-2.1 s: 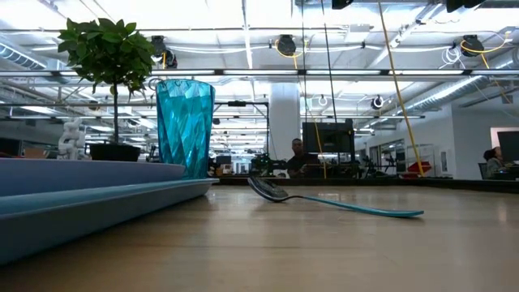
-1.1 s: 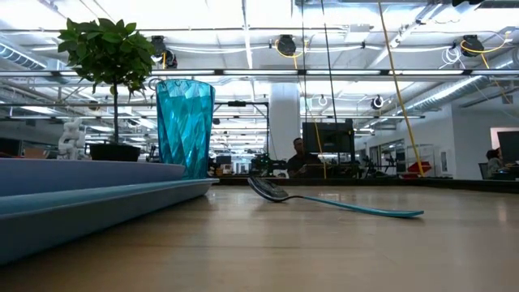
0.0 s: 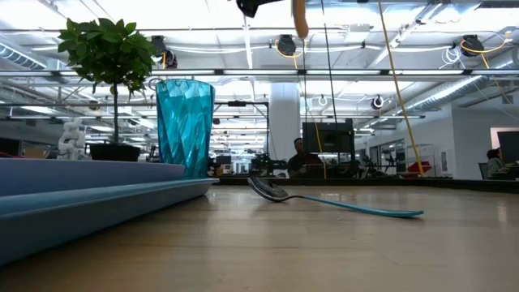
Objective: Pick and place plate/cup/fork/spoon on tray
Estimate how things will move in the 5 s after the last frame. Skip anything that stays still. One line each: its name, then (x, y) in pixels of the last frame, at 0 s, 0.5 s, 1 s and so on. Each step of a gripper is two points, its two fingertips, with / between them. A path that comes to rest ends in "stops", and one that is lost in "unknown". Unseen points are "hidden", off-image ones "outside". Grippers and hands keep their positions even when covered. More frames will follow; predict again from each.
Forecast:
robot's left gripper: outside outside (317, 5)/outside outside (320, 1)/outside outside outside outside outside outside outside

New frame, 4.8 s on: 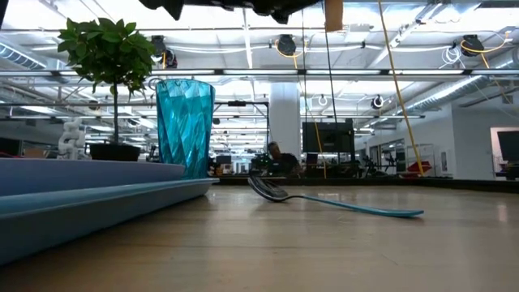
robot's left gripper: outside outside outside outside outside outside outside (342, 17)/(339, 3) outside outside (367, 7)/outside

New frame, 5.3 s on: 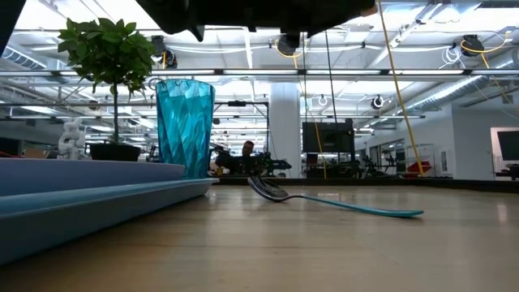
robot's left gripper: (370, 2)/outside outside outside outside outside outside outside outside outside outside outside

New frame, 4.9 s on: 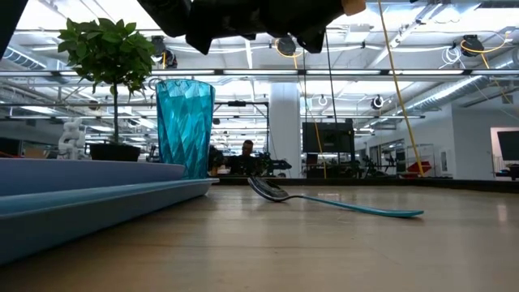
robot's left gripper: outside outside outside outside outside (332, 1)/outside (331, 1)/outside outside (346, 6)/outside (346, 10)/outside outside

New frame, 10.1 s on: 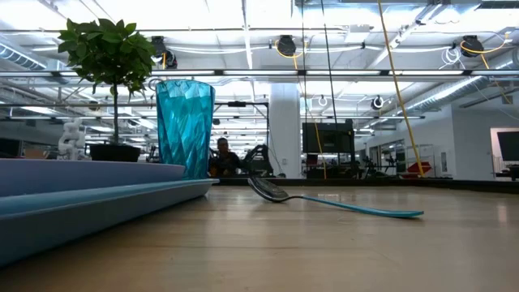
metal spoon with teal handle: (331, 200) (331, 200) (331, 200) (331, 200) (332, 200) (334, 199) (335, 195) (334, 197) (335, 189) (337, 165) (337, 135)
robot's left gripper: outside outside outside (141, 54)/(127, 46) (170, 58)/(163, 55) (184, 64)/(178, 62) (187, 67)/(184, 65) (187, 62)/(184, 58) (195, 54)/(191, 49) (211, 47)/(210, 42) (209, 41)/(209, 30)
robot's right gripper: outside outside outside/(332, 5) (300, 101)/(303, 106) (290, 181)/(294, 179) (297, 202)/(302, 198) (306, 201)/(306, 200) (306, 179)/(305, 177) (323, 200)/(321, 198) (329, 195)/(329, 195) (323, 115)/(323, 115)

